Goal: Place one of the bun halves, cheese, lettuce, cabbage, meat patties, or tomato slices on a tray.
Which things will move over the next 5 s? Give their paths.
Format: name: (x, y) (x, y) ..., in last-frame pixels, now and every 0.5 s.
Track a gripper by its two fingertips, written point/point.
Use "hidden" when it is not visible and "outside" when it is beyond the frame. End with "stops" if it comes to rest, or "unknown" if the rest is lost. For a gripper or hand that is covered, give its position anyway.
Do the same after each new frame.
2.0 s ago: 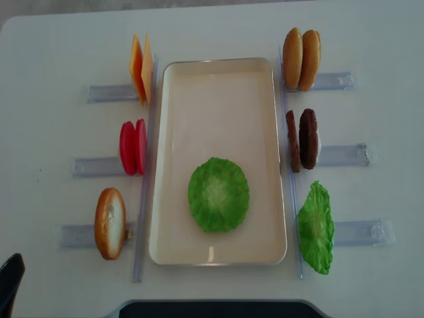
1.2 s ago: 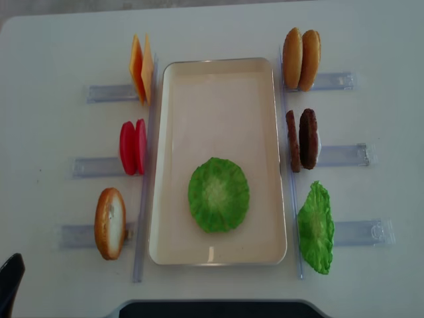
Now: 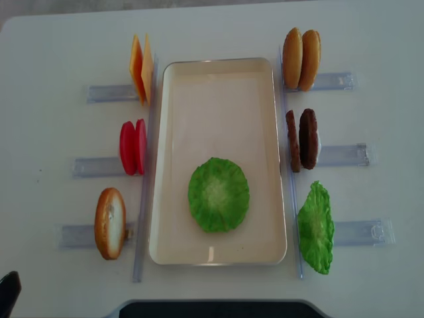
black robot gripper: (12, 272)/(17, 272) (0, 244)/(3, 237) (0, 159)/(20, 152) (0, 109)/(35, 101) (6, 94)/(46, 88) (59, 105)/(98, 102) (102, 124)/(139, 122) (113, 133)/(149, 131) (122, 138)/(156, 137) (128, 142)/(156, 141) (132, 144)/(150, 145)

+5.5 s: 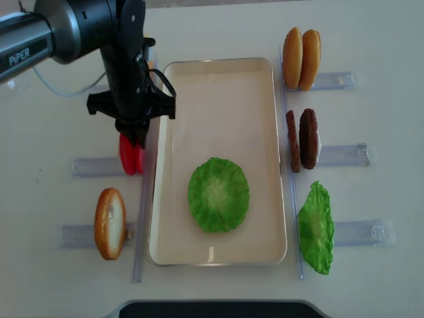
red tomato slice: (140, 146) (134, 130) (124, 130) (111, 143) (98, 161) (102, 189) (164, 189) (209, 184) (215, 181) (222, 178) (226, 178)
black robot gripper: (136, 147)/(143, 148) (128, 131)/(135, 130) (117, 133)/(124, 131) (103, 148)/(110, 146) (90, 168)/(96, 166) (93, 196)/(99, 194) (154, 197)/(161, 194) (197, 189)/(203, 187) (204, 187)/(210, 184) (211, 185)/(217, 182) (214, 184)/(221, 181)

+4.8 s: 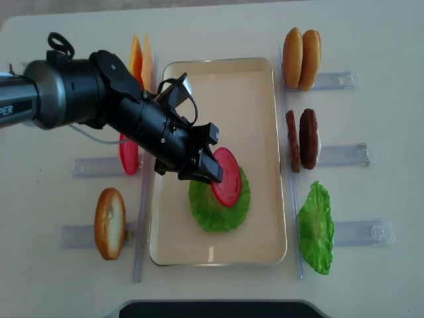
red tomato slice: (226, 177) (225, 178) (223, 181) (219, 187) (217, 191) stops
black robot gripper: (215, 184)/(221, 180) (214, 185)/(221, 182) (208, 189)/(223, 183) (194, 202)/(217, 192) (182, 211)/(205, 201) (141, 137)/(169, 134) (110, 97)/(141, 99) (64, 81)/(95, 81) (29, 79)/(60, 78) (18, 75)/(50, 75) outside

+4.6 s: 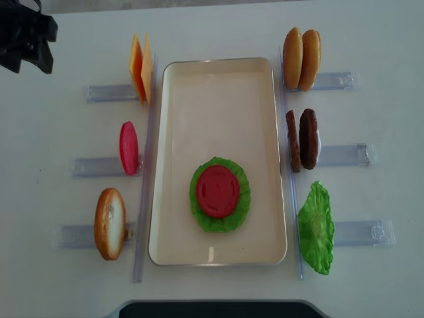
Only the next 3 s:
black robot gripper: (17, 73)/(50, 74) outside outside outside (6, 266)/(11, 266) (11, 262)/(15, 262) (15, 258)/(20, 258)

